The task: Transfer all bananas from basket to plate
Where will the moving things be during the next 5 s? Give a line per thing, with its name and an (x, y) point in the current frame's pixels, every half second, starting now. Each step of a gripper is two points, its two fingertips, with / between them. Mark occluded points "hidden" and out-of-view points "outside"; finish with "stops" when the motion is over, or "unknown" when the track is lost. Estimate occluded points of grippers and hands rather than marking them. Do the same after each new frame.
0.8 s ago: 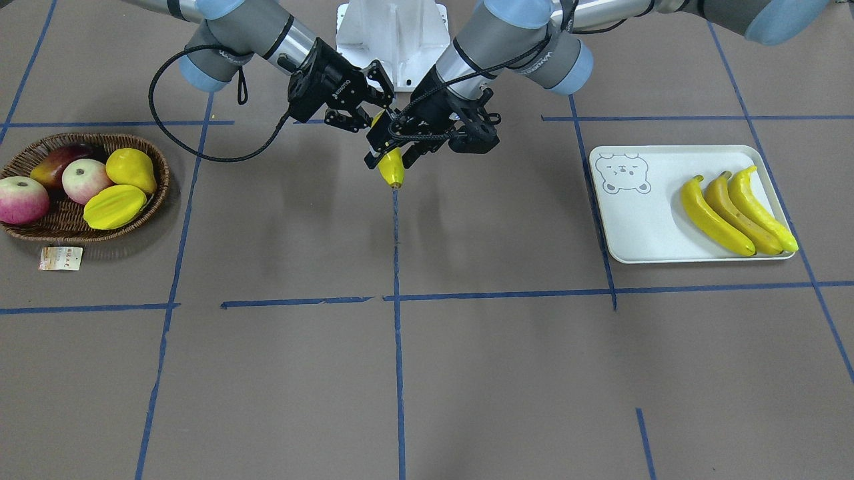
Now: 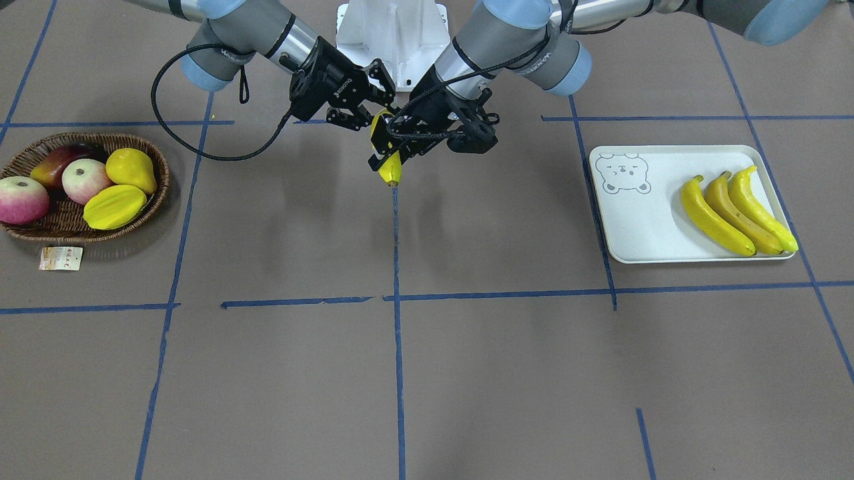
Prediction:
yellow banana: (386, 148) (406, 160) (427, 172) (448, 184) (504, 175) (563, 163) (613, 157) (650, 160) (665, 178) (672, 202) (678, 221)
robot's left gripper: (389, 167)/(372, 167) (389, 166)/(373, 166) (404, 175)/(388, 175) (470, 214)/(457, 220) (553, 215)/(539, 223) (603, 187)/(586, 196) (636, 175)/(618, 184) (674, 187)/(657, 197) (698, 209)/(686, 221) (701, 230)/(694, 243) (714, 223)/(697, 247)
robot's right gripper: (406, 118)/(390, 133) (409, 111)/(376, 140) (403, 118)/(369, 146) (378, 136)/(340, 158) (335, 144)/(292, 158) (278, 138)/(225, 148) (191, 138)/(131, 153) (90, 136)/(26, 158) (41, 139)/outside stops

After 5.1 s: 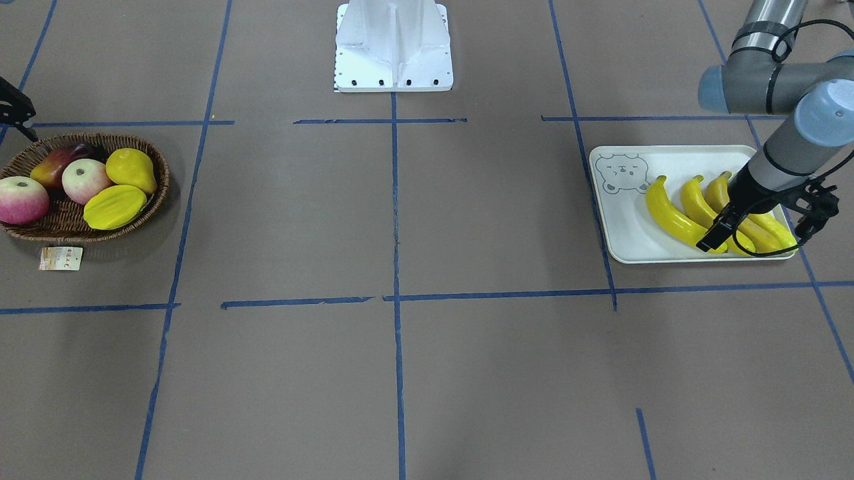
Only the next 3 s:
robot's left gripper: (718, 222)/(699, 247) (781, 210)/(751, 229) (842, 199)/(799, 202) outside outside outside outside
robot's right gripper: (34, 138)/outside outside outside outside outside outside outside

